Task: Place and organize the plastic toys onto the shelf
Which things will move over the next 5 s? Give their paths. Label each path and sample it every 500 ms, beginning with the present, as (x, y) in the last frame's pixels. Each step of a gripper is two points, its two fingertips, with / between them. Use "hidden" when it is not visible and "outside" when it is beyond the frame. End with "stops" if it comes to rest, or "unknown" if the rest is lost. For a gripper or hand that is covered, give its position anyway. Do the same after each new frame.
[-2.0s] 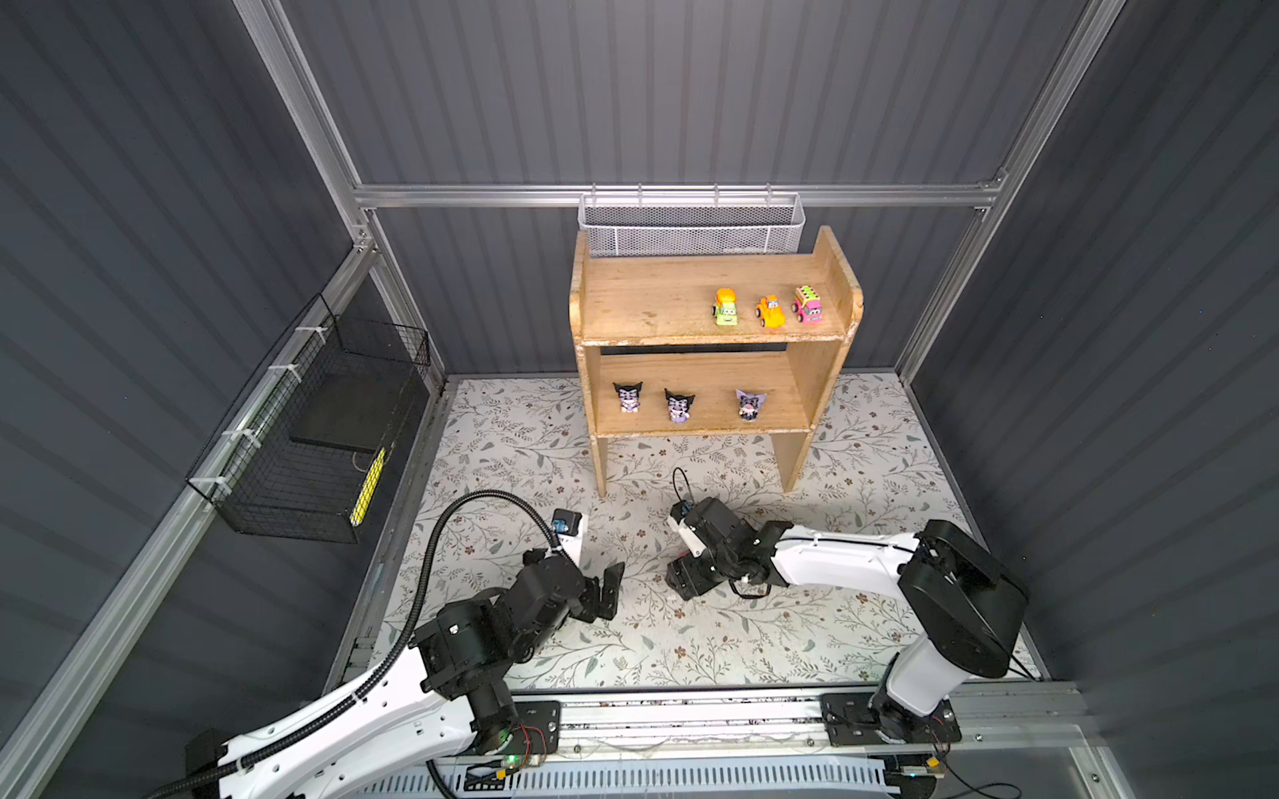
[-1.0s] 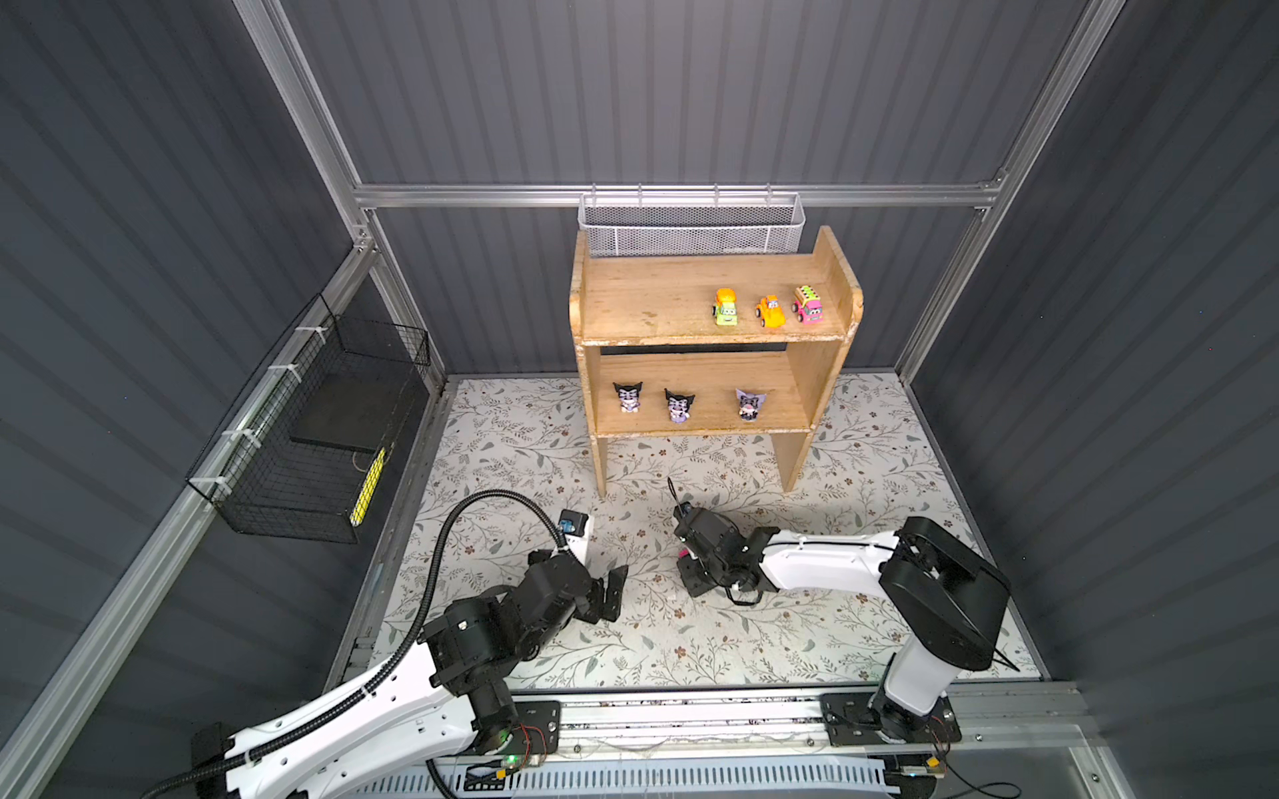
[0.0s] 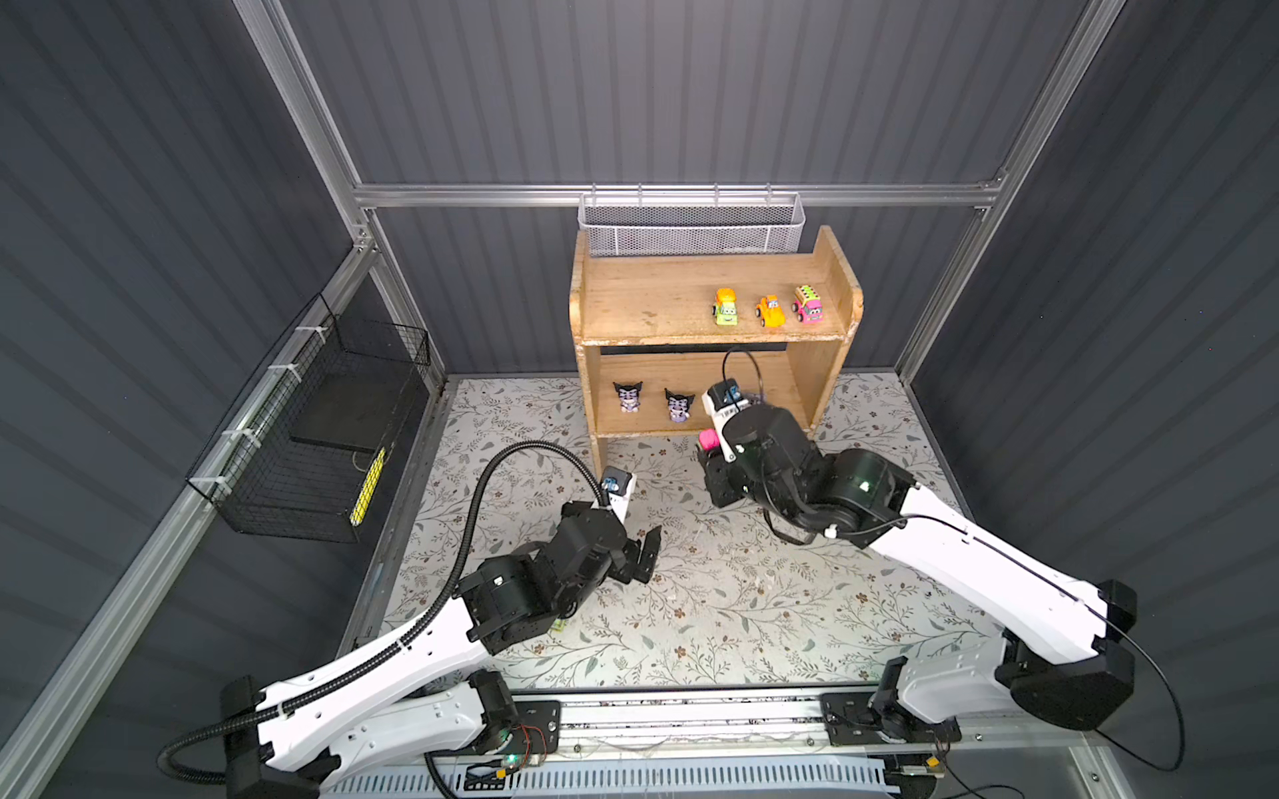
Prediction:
pink and green toy truck: (709, 447) (699, 341) (695, 302) stops
robot's left gripper: (604, 507)/(659, 530) (608, 487)/(665, 513) (599, 484)/(657, 508) (597, 483)/(655, 507) (591, 481)/(650, 505) (590, 480)/(648, 504) (585, 481)/(644, 505) (562, 492)/(623, 509) (535, 561)/(593, 563) (534, 607)/(585, 599) (543, 616)/(591, 605)
robot's right gripper: (699, 458)/(718, 450) (685, 347)/(707, 340) (679, 309)/(701, 304) (675, 312)/(697, 307) (674, 315)/(695, 311) (674, 312)/(700, 307) (660, 311)/(700, 302) (672, 310)/(725, 294) (695, 445)/(748, 418) (715, 541)/(761, 514) (712, 547)/(756, 519)

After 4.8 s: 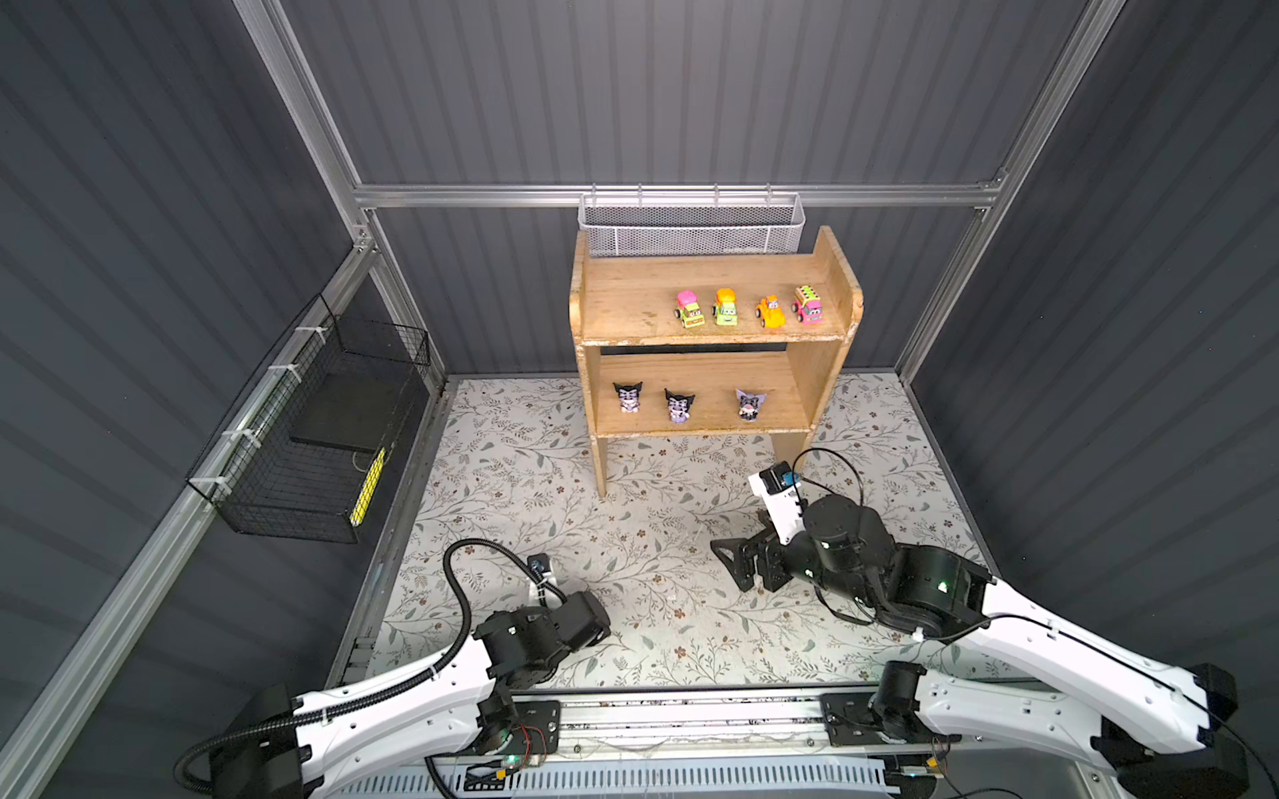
robot's left gripper: (536, 617)/(584, 606) (557, 615)/(603, 605) (553, 618)/(596, 606) (551, 617)/(576, 610) (551, 617)/(579, 608) (559, 614)/(577, 609) (561, 613)/(575, 609) (571, 597)/(586, 593) (597, 546)/(613, 545) (621, 446)/(641, 447) (636, 345)/(656, 349)

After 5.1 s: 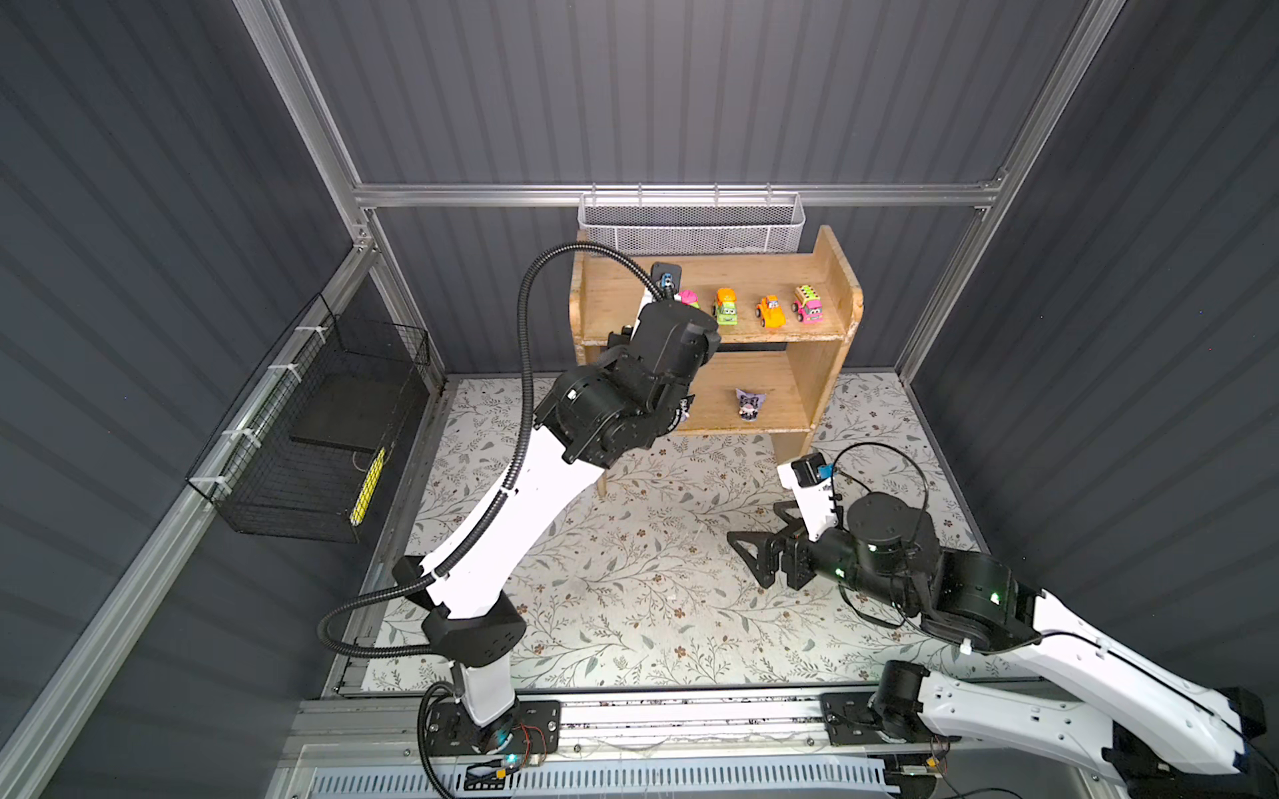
robot's left gripper: (635, 333)/(655, 336) (620, 295)/(640, 296) (627, 298)/(647, 300) (631, 304)/(651, 305) (628, 305)/(663, 307) (618, 301)/(667, 305) (611, 292)/(666, 296) (615, 299)/(669, 304) (608, 288)/(673, 295) (517, 350)/(590, 351) (493, 514)/(553, 509)
robot's right gripper: (729, 536)/(772, 508) (739, 522)/(786, 494) (744, 519)/(792, 492) (749, 513)/(798, 489) (753, 512)/(802, 488) (754, 510)/(804, 487) (756, 510)/(806, 488) (762, 509)/(813, 487) (765, 505)/(815, 485) (798, 494)/(853, 481) (815, 520)/(870, 525)

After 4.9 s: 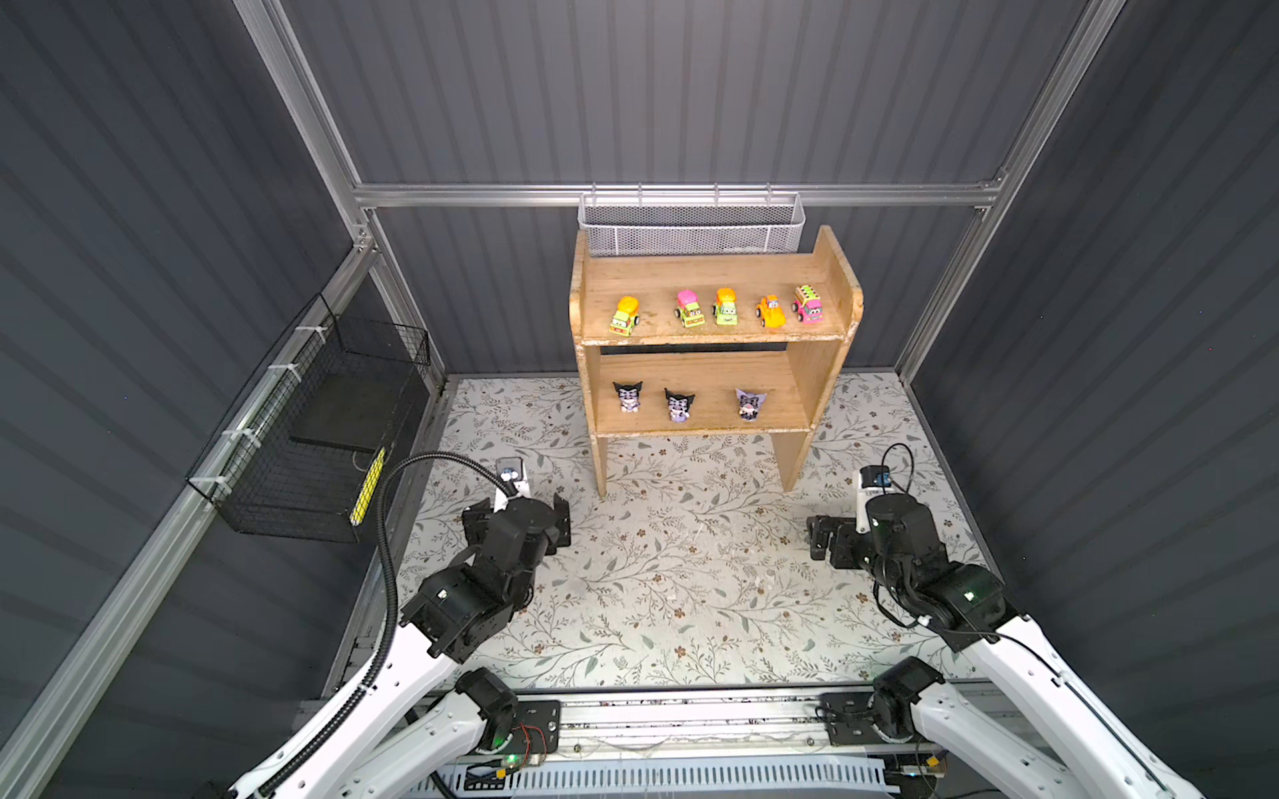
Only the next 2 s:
robot's left gripper: (494, 501)/(555, 497) (503, 519)/(558, 514) (476, 509)/(527, 497) (483, 502)/(532, 494) (491, 490)/(539, 483)
robot's right gripper: (810, 521)/(865, 523) (844, 512)/(903, 525) (856, 501)/(912, 515) (859, 482)/(912, 497) (843, 475)/(892, 486)

